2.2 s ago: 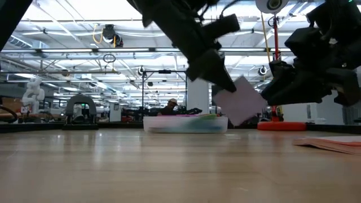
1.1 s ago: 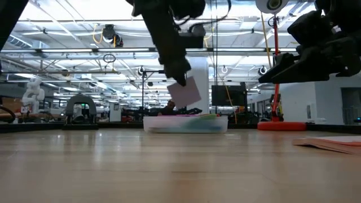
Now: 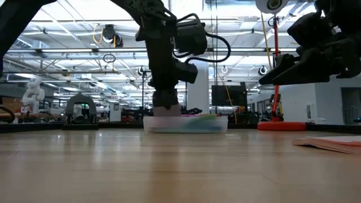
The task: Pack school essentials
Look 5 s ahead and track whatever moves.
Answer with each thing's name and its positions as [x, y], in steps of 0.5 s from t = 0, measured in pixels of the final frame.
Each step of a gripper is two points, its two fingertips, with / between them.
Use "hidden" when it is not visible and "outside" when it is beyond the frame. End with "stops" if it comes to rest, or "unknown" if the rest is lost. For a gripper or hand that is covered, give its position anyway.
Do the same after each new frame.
robot's left gripper: [169, 106]/[169, 108] [171, 114]/[172, 119] [173, 101]/[176, 108] [197, 71]/[199, 75] [240, 21]/[247, 16] [269, 53]/[272, 52] [289, 81]/[290, 81] [307, 108]/[308, 109] [303, 118]/[307, 121] [299, 118]/[304, 128] [304, 114]/[308, 124]
robot's right gripper: [273, 80]/[261, 80] [273, 80]/[261, 80] [274, 81]/[263, 83] [304, 73]/[286, 85] outside/[336, 52] outside outside outside outside outside outside/[360, 101]

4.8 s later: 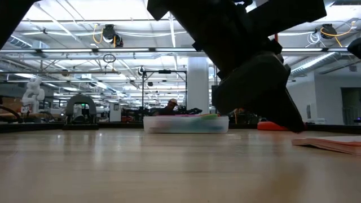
salmon orange sticky note pad: [340, 144] [340, 144] [336, 144] [330, 144] [324, 144] [320, 144] [317, 144] [314, 143] stops
robot's left gripper: [297, 117]/[301, 128] [314, 110]/[319, 122] [326, 94]/[337, 102] [296, 112]/[306, 116] [303, 112]/[312, 117] [293, 131]/[300, 138] [247, 133]/[248, 142] [242, 88]/[244, 91] [265, 80]/[270, 82] [268, 120]/[274, 124] [274, 136]/[280, 141]
robot's right gripper: outside outside/[359, 103] outside outside/[349, 133] outside/[344, 119] [355, 96]/[329, 103] outside/[334, 120] outside/[350, 115] outside/[324, 112] [354, 150]/[321, 124] [346, 148]/[321, 129]

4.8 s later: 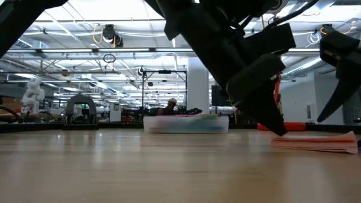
salmon orange sticky note pad: [314, 143] [309, 143] [301, 143] [293, 143] [293, 143] [290, 137] [286, 131] [282, 125] [278, 91] [274, 57] [252, 40]
robot's left gripper: [276, 127]/[282, 131] [274, 140]/[279, 145] [267, 139]/[271, 144] [271, 111]/[276, 113] [246, 123]/[248, 127] [242, 126]/[244, 129] [243, 125]/[245, 129] [242, 99]/[245, 101] [251, 47]/[259, 60] [260, 35]/[271, 45] [261, 39]/[262, 41]
robot's right gripper: [348, 149]/[319, 126] [346, 149]/[329, 136] [352, 145]/[338, 136] [352, 142]/[328, 126] [337, 144]/[313, 129] [334, 147]/[312, 133] [328, 143]/[325, 141] [319, 122]/[318, 121] [309, 75]/[308, 74] [314, 44]/[312, 44] [303, 45]/[296, 45]

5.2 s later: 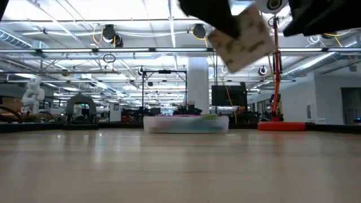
salmon orange sticky note pad: [241, 38] [186, 43] [173, 83] [174, 104] [171, 108] [170, 111] [169, 113] [168, 117] [168, 121] stops
robot's left gripper: [240, 35]/[241, 36] [177, 32]/[178, 33] [173, 77]/[173, 77] [172, 100]/[172, 101] [169, 103]/[169, 103] [170, 105]/[170, 108] [172, 108]/[172, 116] [169, 106]/[168, 115] [169, 78]/[171, 83] [165, 39]/[166, 38] [142, 40]/[142, 39]
robot's right gripper: [305, 33]/[289, 35] [298, 9]/[280, 18] [296, 8]/[280, 18] [296, 8]/[280, 18] [296, 8]/[280, 18] [296, 8]/[280, 18] [296, 8]/[280, 18] [296, 8]/[280, 18] [296, 9]/[280, 19] outside outside

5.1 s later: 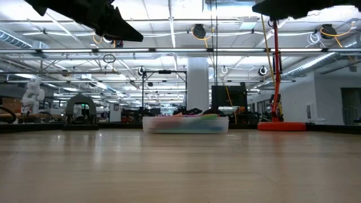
robot's left gripper: [143, 40]/[143, 38] [140, 41]/[140, 41] [135, 42]/[135, 41] [135, 42]/[135, 42] [135, 41]/[135, 41] [135, 41]/[135, 41] [134, 44]/[134, 44] [132, 45]/[132, 44] [112, 57]/[112, 57] [105, 52]/[105, 52] [94, 51]/[94, 51]
robot's right gripper: [254, 7]/[254, 7] [267, 25]/[267, 25] [266, 44]/[266, 44] [269, 46]/[269, 46] [272, 48]/[272, 48] [279, 40]/[279, 40] [288, 38]/[288, 38] [288, 49]/[288, 49] stops

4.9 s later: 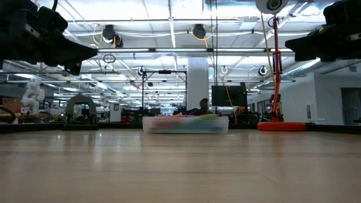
robot's left gripper: [96, 51]/[96, 51] [87, 41]/[87, 41] [81, 44]/[81, 44] stops

